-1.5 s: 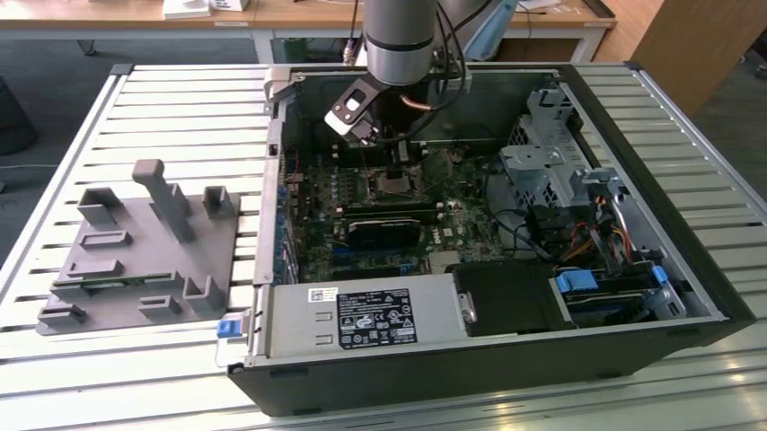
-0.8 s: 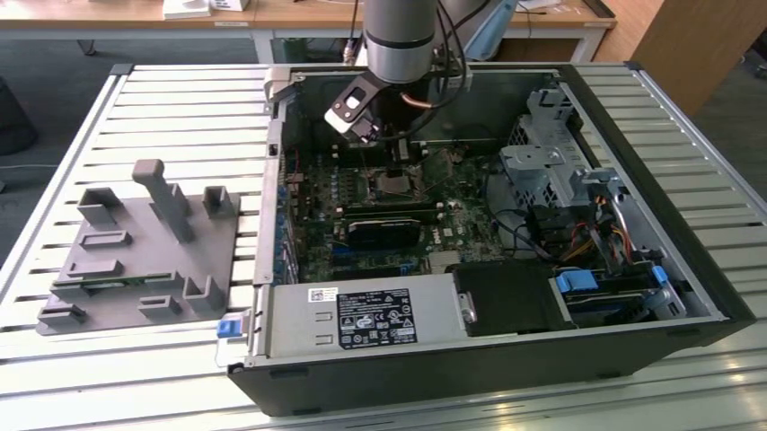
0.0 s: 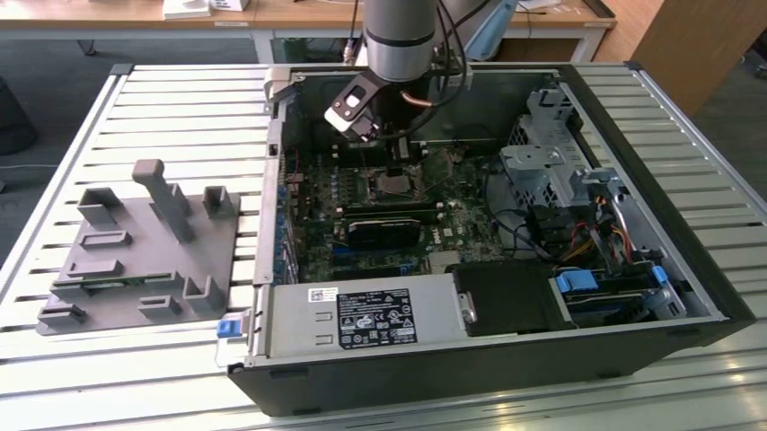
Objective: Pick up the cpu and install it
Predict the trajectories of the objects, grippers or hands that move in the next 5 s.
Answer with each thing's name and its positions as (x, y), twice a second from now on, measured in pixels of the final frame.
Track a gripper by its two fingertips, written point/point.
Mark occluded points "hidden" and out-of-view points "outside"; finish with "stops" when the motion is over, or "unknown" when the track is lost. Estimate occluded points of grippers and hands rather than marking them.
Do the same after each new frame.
gripper: (394, 182)/(394, 181) (394, 181)/(394, 181) (394, 181)/(394, 180) (394, 180)/(394, 180) (395, 179)/(395, 178) (395, 177)/(395, 177) (395, 175)/(395, 175) (396, 170)/(395, 169) (397, 158)/(397, 158) (398, 162)/(397, 162) (401, 163)/(401, 163)

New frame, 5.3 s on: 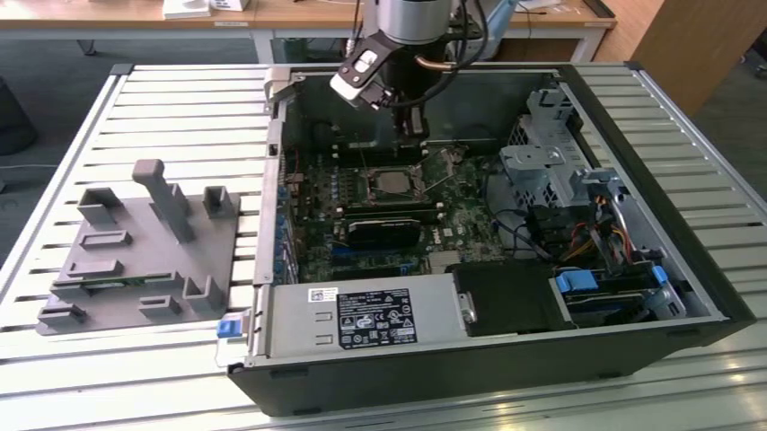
gripper: (404, 164)/(404, 163) (409, 163)/(409, 163) (416, 163)/(416, 163) (420, 163)/(420, 163) (423, 163)/(423, 162) (424, 162)/(424, 162) (426, 162)/(426, 162) (427, 162)/(427, 161) (428, 161)/(428, 161) (432, 161)/(432, 161) (436, 160)/(436, 160)

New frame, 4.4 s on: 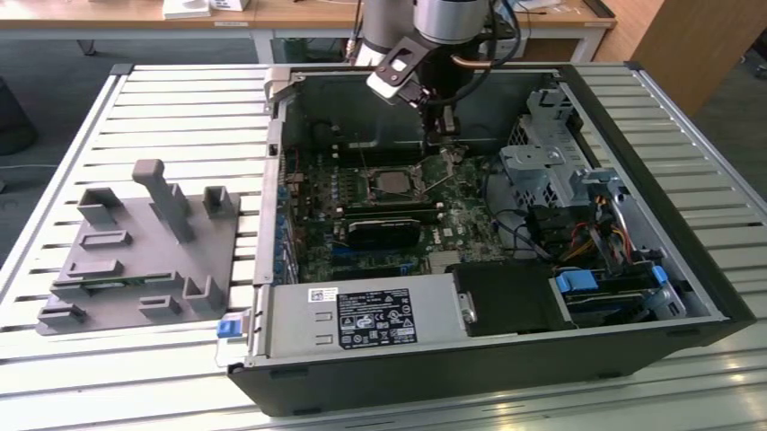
gripper: (431, 161)/(431, 161) (435, 160)/(435, 160) (437, 160)/(437, 159) (437, 158)/(437, 158) (439, 158)/(438, 158) (444, 156)/(444, 156) (447, 157)/(447, 157) (448, 160)/(447, 159) (452, 160)/(452, 160) (457, 160)/(457, 160) (461, 160)/(461, 159)

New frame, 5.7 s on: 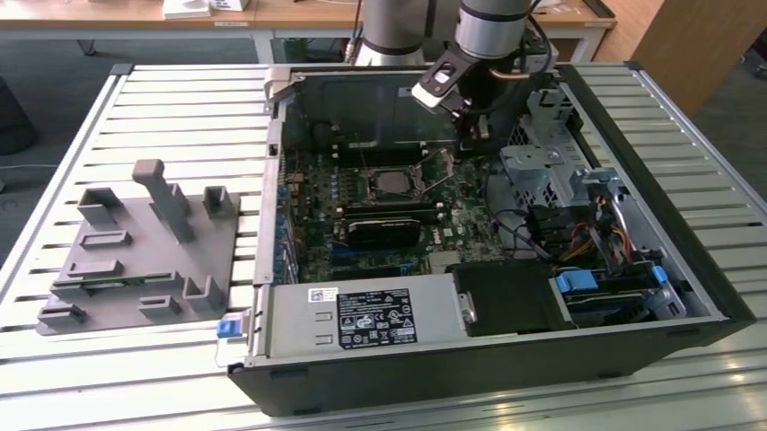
gripper: (460, 165)/(460, 165) (459, 166)/(459, 166) (455, 167)/(455, 166) (451, 167)/(451, 167) (446, 167)/(446, 167) (444, 167)/(444, 167) stops

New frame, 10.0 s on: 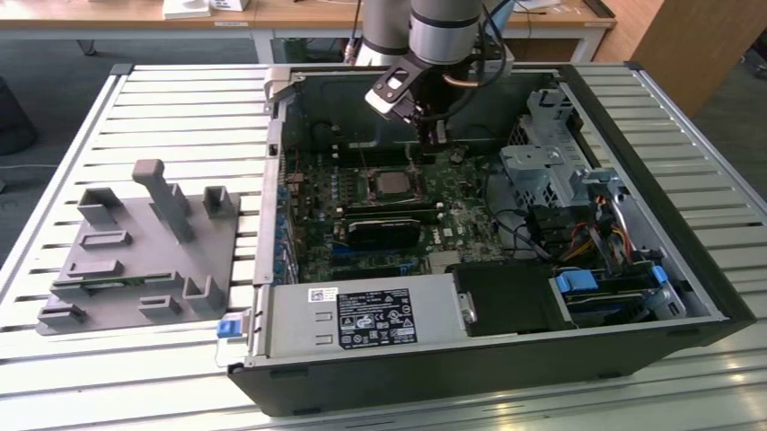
metal CPU socket load plate: (415, 165) (403, 175) (393, 183) stops
gripper: (425, 169)/(425, 169) (423, 170)/(423, 169) (419, 170)/(419, 170) (414, 171)/(414, 171) (412, 174)/(412, 174) (411, 175)/(411, 175) (410, 175)/(410, 175) (404, 176)/(404, 176) (400, 177)/(400, 177) (394, 179)/(394, 179) (391, 182)/(391, 182)

